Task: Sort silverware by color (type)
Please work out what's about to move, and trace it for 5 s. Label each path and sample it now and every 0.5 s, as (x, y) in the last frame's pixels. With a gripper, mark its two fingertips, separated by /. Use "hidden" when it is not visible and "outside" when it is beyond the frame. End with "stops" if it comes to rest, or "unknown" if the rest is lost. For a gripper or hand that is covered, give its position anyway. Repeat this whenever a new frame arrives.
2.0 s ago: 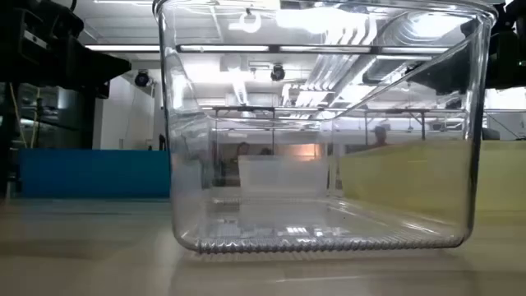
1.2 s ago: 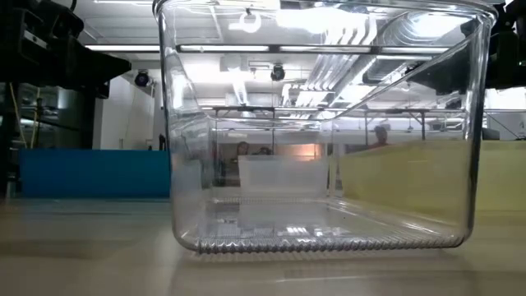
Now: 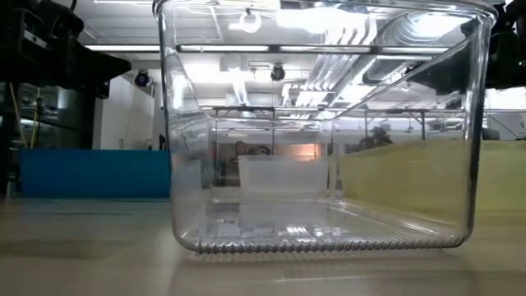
robot's right gripper: (404, 77)/(404, 77) (404, 77)/(404, 77) (404, 77)/(404, 77) (404, 77)/(404, 77) (404, 77)/(404, 77) (411, 40)/(411, 40) outside (373, 82)/(378, 88) (367, 152)/(382, 156) (365, 174)/(376, 176) (371, 186)/(381, 186)

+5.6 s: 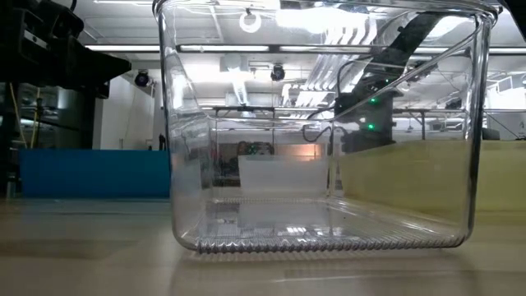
dark utensil: hidden hidden hidden hidden (389, 118) (416, 91) hidden hidden hidden hidden hidden
robot's right gripper: (375, 187)/(382, 186) (375, 187)/(382, 187) (379, 193)/(385, 193) (387, 171)/(388, 171) (376, 109)/(378, 110) (392, 84)/(394, 86) (438, 133)/(440, 133) (429, 174)/(432, 174) (433, 174)/(439, 174) (407, 94)/(414, 104) (354, 23)/(353, 39)

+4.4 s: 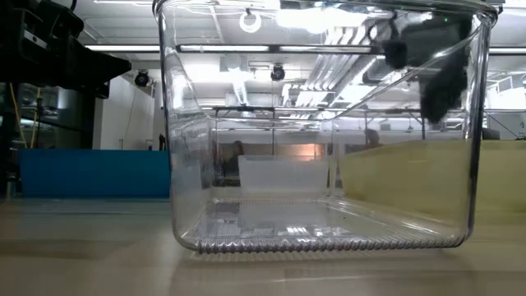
gray spoon: hidden hidden hidden hidden hidden hidden hidden hidden hidden (159, 31) (245, 71)
robot's left gripper: (131, 68)/(131, 68) (131, 68)/(131, 68) (121, 1)/(121, 1) outside outside outside outside outside outside (189, 17)/(189, 16) (249, 73)/(250, 72)
robot's right gripper: (422, 114)/(429, 121) (355, 25)/(355, 42) (352, 21)/(352, 38) (351, 20)/(353, 38) (352, 20)/(353, 39) (360, 32)/(360, 48) (364, 37)/(363, 52) (364, 37)/(363, 52) (366, 34)/(365, 50) outside/(338, 10) (291, 25)/(300, 42)

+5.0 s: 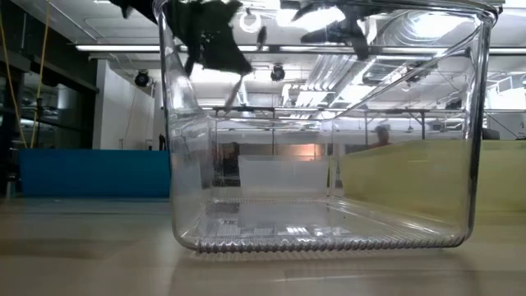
gray spoon: (245, 71) (252, 71) (260, 70) (268, 68) (293, 72) (384, 100) (413, 134) hidden hidden hidden hidden
robot's left gripper: (249, 73)/(250, 72) (259, 75)/(261, 74) (265, 73)/(266, 72) (271, 75)/(272, 74) (252, 70)/(259, 63) (211, 17)/(215, 6) stops
robot's right gripper: (291, 25)/(300, 42) (278, 39)/(289, 51) (273, 37)/(284, 48) (277, 44)/(284, 50) (310, 40)/(311, 40) (400, 83)/(401, 83) (409, 144)/(409, 144) (415, 154)/(416, 155) (400, 114)/(401, 120) (376, 49)/(379, 63) (363, 11)/(364, 32)

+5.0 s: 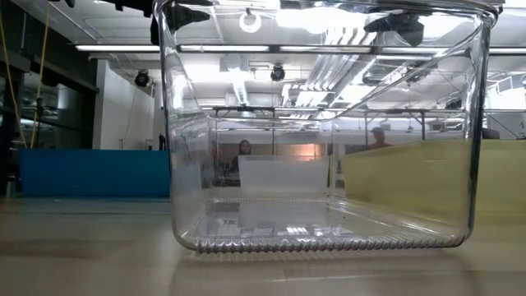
gray fork: hidden hidden hidden hidden hidden hidden hidden hidden hidden (223, 13) (249, 8)
robot's left gripper: (209, 16)/(212, 3) (211, 8)/outside (47, 42)/(43, 20) outside outside outside outside outside outside outside outside
robot's right gripper: (363, 11)/(364, 32) (364, 10)/(364, 29) (366, 13)/(365, 32) (367, 15)/(367, 34) (369, 19)/(369, 38) (371, 22)/(371, 41) (371, 22)/(371, 41) (371, 21)/(371, 41) (365, 12)/(365, 31) outside/(347, 15) outside/(336, 17)

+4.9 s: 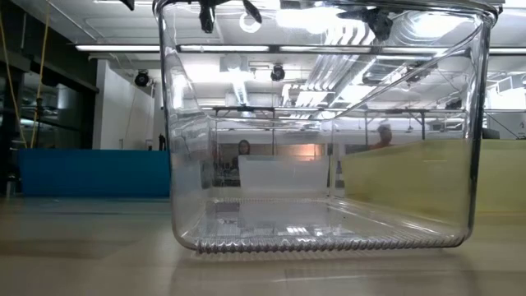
gray fork: (250, 7) (239, 17) (163, 94) (123, 136) hidden hidden hidden hidden hidden hidden hidden
robot's left gripper: outside outside (146, 116)/(146, 116) (128, 153)/(129, 153) (133, 142)/(136, 142) (185, 46)/(190, 39) outside outside stops
robot's right gripper: outside/(336, 17) outside/(337, 16) outside/(336, 17) outside/(337, 18) outside/(337, 18) outside/(339, 20) (347, 8)/(347, 32) outside/(386, 30) outside outside outside

